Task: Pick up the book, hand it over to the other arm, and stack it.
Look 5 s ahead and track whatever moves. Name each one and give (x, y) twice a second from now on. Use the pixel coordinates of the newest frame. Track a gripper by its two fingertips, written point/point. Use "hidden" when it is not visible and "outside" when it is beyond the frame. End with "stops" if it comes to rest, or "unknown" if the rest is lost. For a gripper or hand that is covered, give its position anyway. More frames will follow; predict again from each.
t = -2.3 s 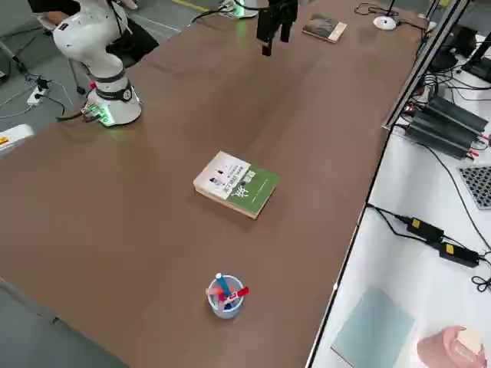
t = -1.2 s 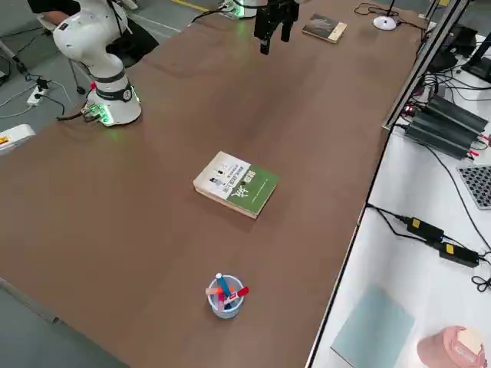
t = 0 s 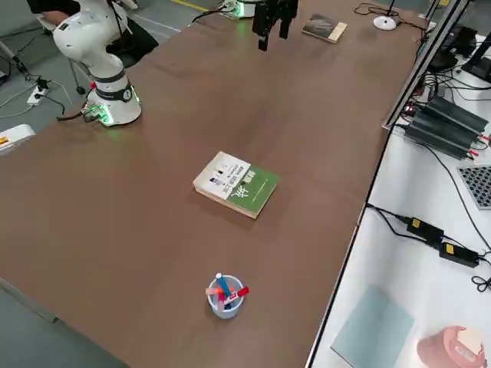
robot's left gripper: outside outside outside (331, 3)/(339, 3) (330, 9)/(337, 10) (329, 11)/(336, 14) (326, 13)/(333, 17) (325, 14)/(331, 18) (326, 14)/(332, 19) (327, 14)/(333, 18) (331, 12)/(337, 17)

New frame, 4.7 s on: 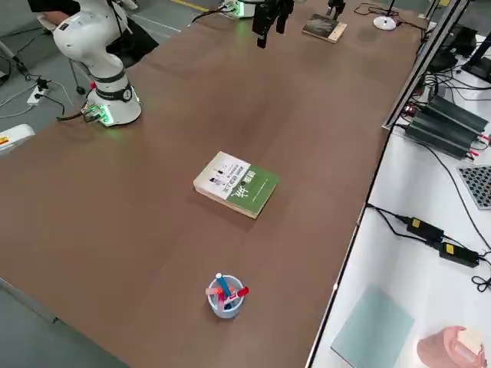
robot's left gripper: (329, 13)/(334, 18) (332, 13)/(338, 18) (332, 15)/(337, 20) (333, 16)/(338, 22) (333, 17)/(338, 23) (333, 18)/(337, 24) (333, 19)/(337, 25) stops

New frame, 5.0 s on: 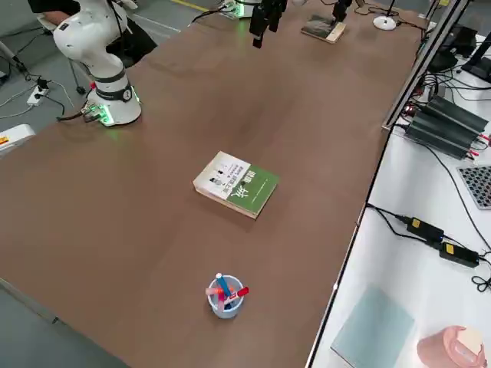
dark book with beige strip: (323, 29) (322, 29) (323, 27) (326, 23) (328, 20) (331, 13) (334, 7) (335, 1) (331, 3) (328, 5) (325, 10)
robot's left gripper: (333, 23)/(335, 24) (334, 22)/(334, 22) (334, 21)/(334, 21) (335, 17)/(335, 17) (339, 10)/(339, 10) (345, 2)/(345, 3) outside outside outside outside outside
robot's right gripper: (258, 45)/(273, 31) (258, 45)/(273, 31) (258, 45)/(273, 31) (257, 45)/(272, 31) (257, 46)/(272, 31) (257, 46)/(272, 31) (256, 46)/(272, 31) (256, 46)/(272, 31) (257, 46)/(272, 31) (258, 44)/(273, 28) (263, 38)/(279, 18)

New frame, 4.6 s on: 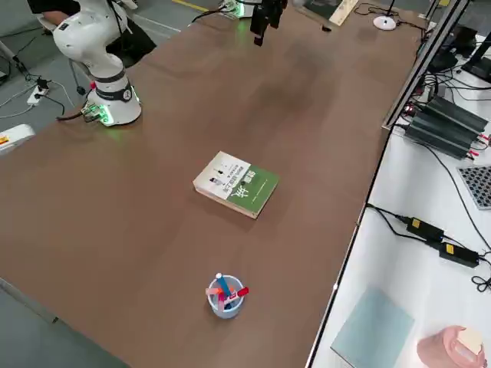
dark book with beige strip: (327, 5) (324, 11) (321, 16) (317, 21) (312, 27) (308, 31) (304, 33) (301, 35) (297, 37) stops
robot's left gripper: outside outside (341, 0)/(341, 1) (336, 5)/(336, 5) (334, 8)/(334, 9) (328, 15)/(328, 15) (325, 17)/(325, 18) (323, 19)/(323, 19) (315, 22)/(315, 23) stops
robot's right gripper: (259, 43)/(274, 27) (264, 37)/(280, 16) (269, 29)/(287, 4) (272, 37)/(290, 9) (279, 41)/(298, 13) (283, 49)/(300, 21) (277, 65)/(293, 40) (275, 60)/(290, 35) (275, 61)/(287, 37) (268, 75)/(278, 52) (269, 78)/(278, 56)

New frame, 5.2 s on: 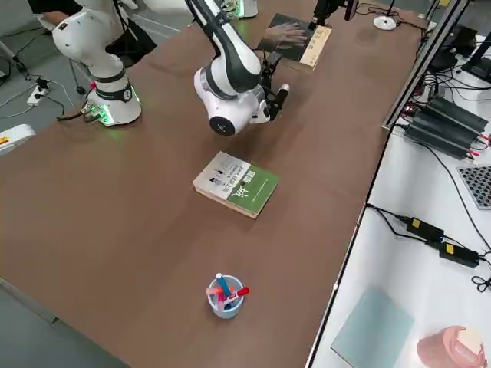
robot's right gripper: (270, 77)/(279, 56) (270, 82)/(279, 62) (277, 77)/(286, 58) (279, 72)/(288, 54) (279, 68)/(287, 50) (278, 67)/(285, 47) (277, 69)/(284, 49) (280, 67)/(286, 47) (281, 64)/(287, 46) (283, 57)/(287, 50) (284, 54)/(286, 50)

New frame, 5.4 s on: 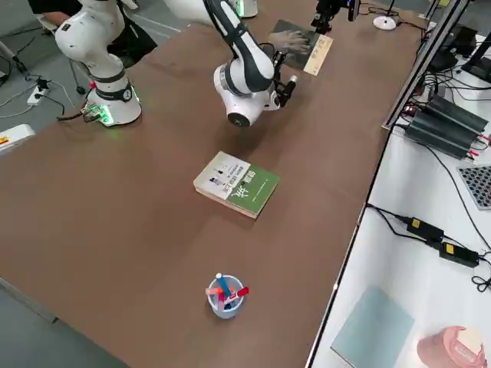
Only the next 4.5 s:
dark book with beige strip: (298, 48) (292, 57) (281, 71) (270, 85) (259, 99) (249, 110) (239, 121) (236, 133) (235, 146) (235, 156)
robot's left gripper: (317, 21)/(317, 33) (318, 18)/(318, 31) (324, 22)/(328, 32) (333, 23)/(340, 27) (341, 17)/(355, 19) (350, 7)/(363, 5) (356, 3)/(367, 1) (357, 1)/outside outside outside
robot's right gripper: (284, 54)/(286, 50) (281, 61)/(283, 57) (270, 75)/(272, 71) (257, 84)/(259, 79) (247, 101)/(249, 96) (236, 120)/(238, 116) (230, 127)/(231, 122) (222, 136)/(224, 131) (217, 149)/(218, 144) (223, 161)/(224, 157)

